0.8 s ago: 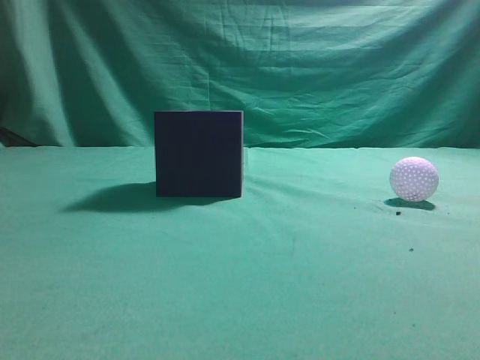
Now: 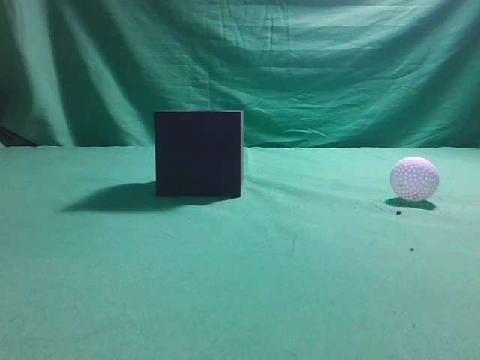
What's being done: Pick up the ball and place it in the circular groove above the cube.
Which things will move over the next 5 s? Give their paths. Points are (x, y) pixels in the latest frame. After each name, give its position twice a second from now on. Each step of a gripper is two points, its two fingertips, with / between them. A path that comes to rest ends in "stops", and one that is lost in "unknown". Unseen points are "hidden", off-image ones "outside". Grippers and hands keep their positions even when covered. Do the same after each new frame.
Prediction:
white dimpled ball: (414, 179) (414, 179) (414, 179) (414, 179) (414, 179) (415, 179) (383, 120) (234, 44) (200, 85) (202, 98) (203, 111)
robot's right gripper: outside outside outside outside (398, 130)/(439, 128) (387, 193)/(428, 185) (370, 138)/(392, 136) (216, 42)/(239, 46) (183, 94)/(207, 96) (182, 50)/(213, 54) outside

